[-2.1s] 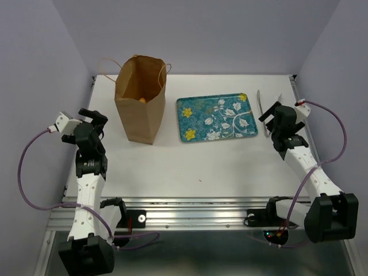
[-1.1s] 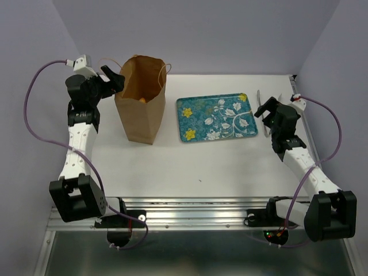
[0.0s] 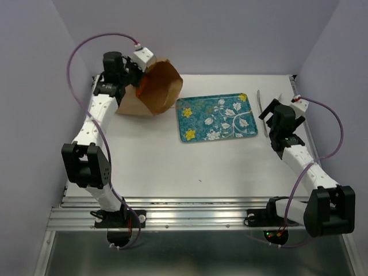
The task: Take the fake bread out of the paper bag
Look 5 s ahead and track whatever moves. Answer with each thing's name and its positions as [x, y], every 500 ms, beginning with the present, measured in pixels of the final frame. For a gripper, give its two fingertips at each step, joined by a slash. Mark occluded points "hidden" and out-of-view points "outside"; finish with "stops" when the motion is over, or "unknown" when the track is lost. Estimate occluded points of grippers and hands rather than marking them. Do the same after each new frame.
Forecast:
brown paper bag: [149, 90] [147, 105] [146, 105] [146, 105] [146, 105] [146, 105] [146, 105] [146, 106] [147, 106] stops
metal tongs: [269, 113] [269, 113] [269, 113] [268, 113] [269, 111] [265, 108] [238, 111] [205, 119] [187, 117] [169, 115] [163, 117]
long orange braided loaf: [140, 90] [156, 116] hidden hidden hidden hidden hidden hidden hidden hidden hidden
robot's left gripper: [144, 72]/[144, 72] [156, 103]/[156, 103] [155, 98]/[155, 98] [155, 99]/[155, 99] [155, 99]/[155, 99] [156, 99]/[156, 99] [156, 99]/[156, 99] [157, 99]/[157, 99] [158, 98]/[158, 98] [161, 100]/[161, 100] [162, 102]/[162, 102]
robot's right gripper: [269, 111]/[285, 121] [268, 114]/[285, 124] [261, 115]/[278, 121] [262, 119]/[279, 123] [265, 117]/[270, 118] [265, 105]/[271, 106] [234, 113]/[240, 112] [195, 127]/[201, 124] [169, 125]/[176, 125] [161, 120]/[168, 124] [159, 122]/[166, 127]

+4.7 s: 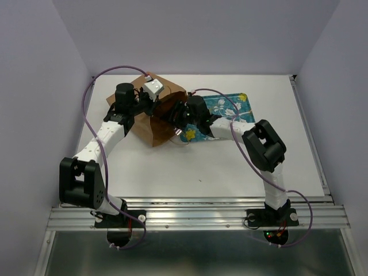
metal tongs: [166, 114] [161, 119] [156, 118] [161, 120] [168, 122] [181, 132] [208, 139] [221, 129] [207, 116] [201, 111] [199, 109]
straight striped croissant: hidden hidden hidden hidden [156, 116] [162, 123] [194, 128] [213, 119] [199, 111] [193, 108] [191, 108]
robot's right gripper: [159, 119]/[166, 124] [158, 124]/[165, 129] [155, 122]/[161, 128] [159, 124]/[164, 128] [167, 123]/[172, 125] [176, 133]/[182, 132] [207, 147]/[215, 145] [226, 127]/[235, 128] [204, 115]/[211, 115] [198, 114]/[206, 114] [196, 112]/[207, 112]

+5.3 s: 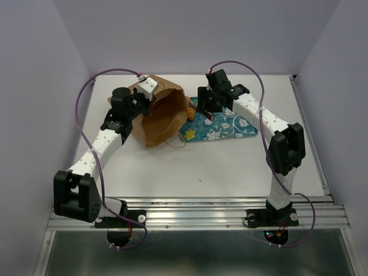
metal tongs: [199, 108] [198, 119] [190, 125] [173, 120] [163, 115] [158, 116] [163, 116] [169, 117] [184, 126] [212, 103] [240, 81]
curved croissant: hidden hidden hidden hidden hidden hidden hidden hidden [165, 113] [198, 87] [231, 62]
robot's right gripper: [197, 111]/[208, 111] [208, 121]/[216, 119] [182, 134]/[188, 129] [166, 120]/[174, 118] [156, 118]/[164, 117] [152, 117]/[160, 116] [154, 117]/[157, 117] [165, 118]/[169, 118] [180, 135]/[184, 134] [200, 135]/[203, 134] [234, 86]/[238, 86]

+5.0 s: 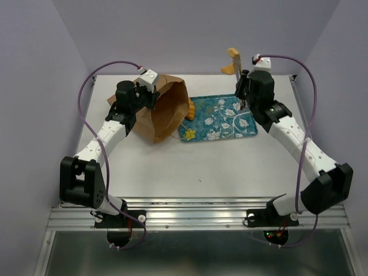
brown paper bag: [151, 107] [146, 110] [141, 114] [141, 114] [141, 115] [140, 114] [141, 114] [142, 115] [144, 115] stops
metal tongs: [240, 81] [235, 88] [227, 99] [221, 106] [219, 114] [216, 117] [216, 118] [213, 103] [217, 81] [212, 111] [196, 134]
curved croissant: [231, 62] [226, 71] [216, 86] [210, 93] [209, 101] [208, 103] [208, 107] stops
robot's left gripper: [159, 92]/[159, 92] [154, 95]/[154, 95] [146, 98]/[146, 98] [147, 100]/[147, 100] [148, 101]/[148, 101] [149, 102]/[149, 102] [150, 103]/[150, 103] [152, 103]/[152, 103] [153, 103]/[153, 103] [156, 102]/[156, 102] [159, 106]/[159, 106]
robot's right gripper: [236, 83]/[240, 83] [229, 83]/[231, 80] [230, 101]/[231, 98] [224, 107]/[224, 104] [223, 116]/[223, 113] [222, 124]/[222, 117] [220, 125]/[221, 116] [215, 106]/[219, 98] [213, 87]/[220, 83] [208, 115]/[215, 113] [193, 139]/[198, 138]

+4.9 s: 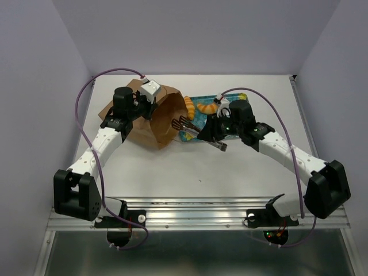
brown paper bag: [144, 114] [149, 116] [150, 116] [150, 117] [150, 117] [150, 119] [149, 120] [150, 121] [149, 117] [149, 112] [145, 108]
metal tongs: [199, 134] [182, 135] [171, 130] [164, 125] [161, 126] [158, 124] [158, 125] [164, 128] [174, 128] [185, 129] [199, 124]
long orange braided loaf: hidden hidden hidden hidden hidden hidden hidden hidden hidden [164, 110] [176, 104]
robot's left gripper: [158, 105]/[158, 105] [162, 110]/[162, 110] [162, 110]/[162, 110] [163, 108]/[163, 108] [165, 111]/[165, 111] [166, 115]/[166, 115] [166, 117]/[166, 117] [164, 115]/[164, 115] [162, 108]/[162, 108] [158, 99]/[158, 99] [152, 94]/[152, 94]
robot's right gripper: [196, 137]/[201, 135] [177, 140]/[182, 137] [168, 130]/[175, 131] [163, 126]/[168, 129] [159, 128]/[165, 133] [155, 126]/[159, 131] [155, 129]/[157, 131] [163, 130]/[166, 132] [171, 131]/[174, 133] [183, 131]/[185, 132] [198, 126]/[200, 127]

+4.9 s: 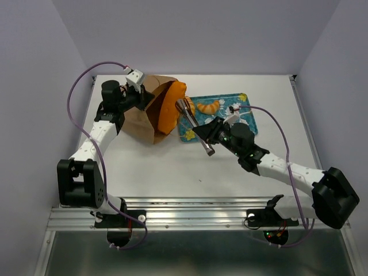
brown paper bag: [145, 109] [145, 107] [145, 108] [143, 109] [139, 112] [139, 112] [139, 113] [139, 113] [144, 116] [149, 119] [151, 121]
metal tongs: [195, 126] [213, 116] [238, 67] [222, 84] [229, 108] [235, 122] [235, 125] [233, 130] [232, 135] [230, 134] [229, 112]
long orange braided loaf: [171, 108] [196, 91] [231, 37] [208, 65] [216, 95] [227, 111] [226, 115] [225, 120] stops
robot's left gripper: [154, 95]/[154, 95] [152, 93]/[152, 93] [150, 94]/[150, 94] [145, 97]/[145, 97] [143, 100]/[143, 100] [143, 100]/[143, 100] [144, 100]/[144, 100] [145, 101]/[145, 101] [147, 104]/[147, 104] [158, 114]/[158, 114] [157, 117]/[157, 117]
robot's right gripper: [194, 127]/[196, 128] [211, 116]/[215, 117] [235, 72]/[241, 70] [228, 91]/[230, 87] [236, 111]/[237, 107] [241, 125]/[241, 121] [240, 129]/[240, 125] [238, 135]/[238, 131] [238, 141]/[238, 134] [234, 139]/[234, 132] [228, 116]/[230, 111]

